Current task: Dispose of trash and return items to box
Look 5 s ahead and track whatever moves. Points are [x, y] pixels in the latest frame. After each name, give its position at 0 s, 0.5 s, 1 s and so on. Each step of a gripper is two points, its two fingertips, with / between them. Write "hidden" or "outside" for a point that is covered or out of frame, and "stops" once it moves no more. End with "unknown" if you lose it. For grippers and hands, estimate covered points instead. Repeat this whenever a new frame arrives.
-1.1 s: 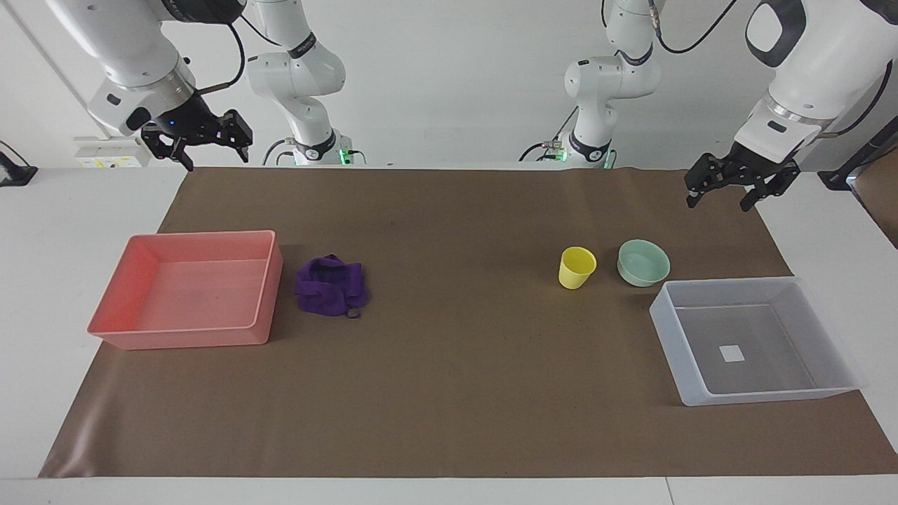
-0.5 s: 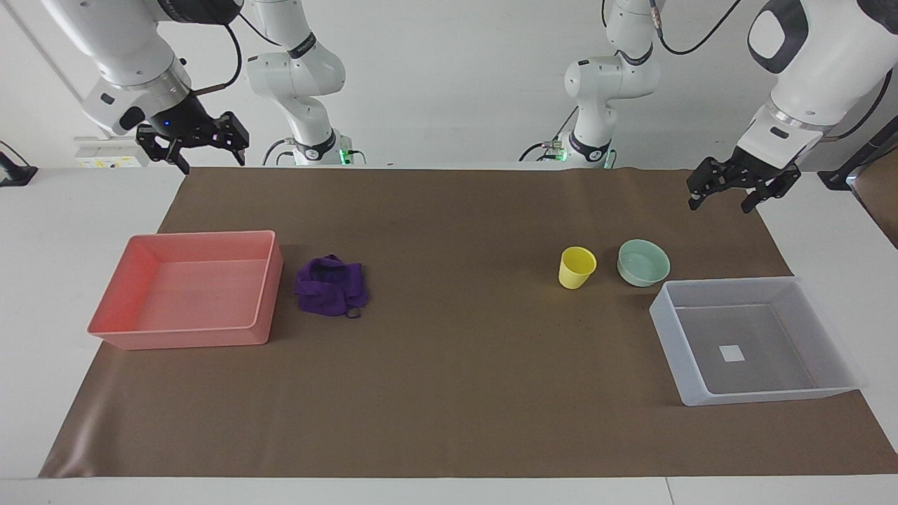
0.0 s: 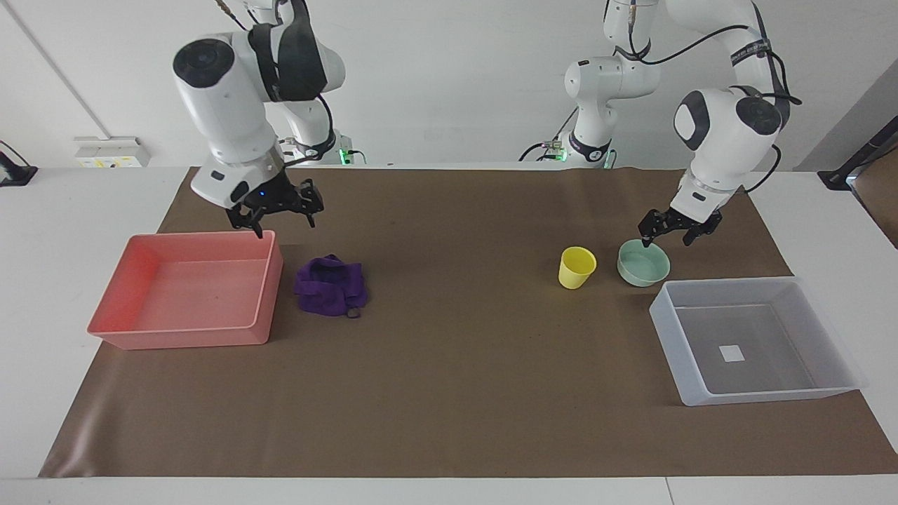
purple cloth: [331, 286] [331, 286] [331, 288] [334, 289] [321, 269] [250, 238] [220, 256] [222, 277] [224, 283] stops
light green bowl: [643, 262] [643, 262] [651, 273] [686, 247] [729, 330] [729, 362] stops
yellow cup: [577, 267] [577, 267] [577, 267] [577, 267] [577, 267] [577, 267] [577, 267] [580, 269] [592, 270] [666, 271] [758, 344]
robot's left gripper: [647, 247]/[684, 246] [656, 277]/[687, 273] [668, 277]/[670, 276] [711, 246]/[712, 246] [756, 328]/[757, 328] [751, 355]/[767, 351] [641, 262]/[681, 259] [585, 276]/[605, 274] [598, 274]/[600, 273] [691, 259]/[693, 259] [773, 346]/[775, 345]
robot's right gripper: [263, 234]/[310, 225] [299, 272]/[339, 263] [304, 283]/[337, 276] [320, 283]/[323, 283] [309, 259]/[311, 259] [230, 209]/[232, 209] [184, 237]/[186, 237] [203, 269]/[206, 269] [184, 265]/[216, 263] [188, 245]/[234, 240] [199, 205]/[249, 200]

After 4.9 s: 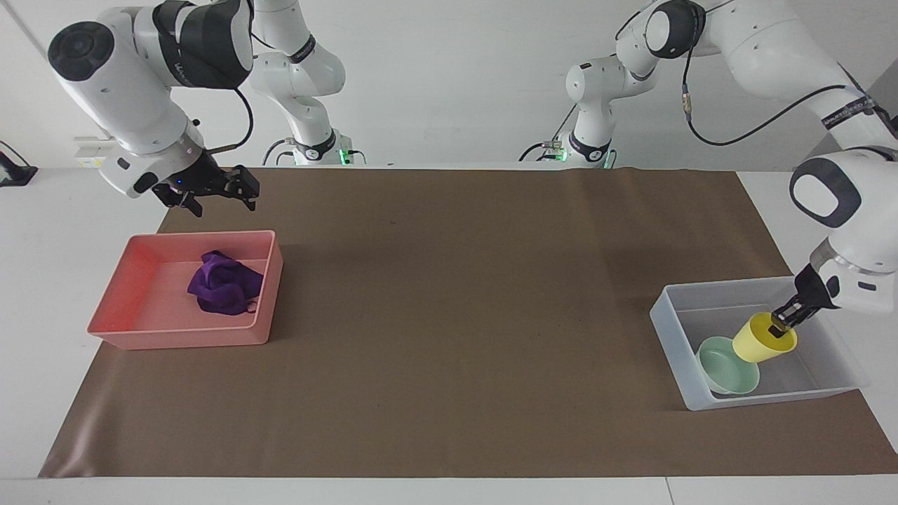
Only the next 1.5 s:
yellow cup: [763, 338] [740, 363] stops
robot's left gripper: [776, 334]/[778, 333] [749, 364]/[752, 362] [735, 321]/[763, 314] [706, 215]/[753, 213]
robot's right gripper: [202, 212]/[251, 207] [192, 175]/[243, 167] stops

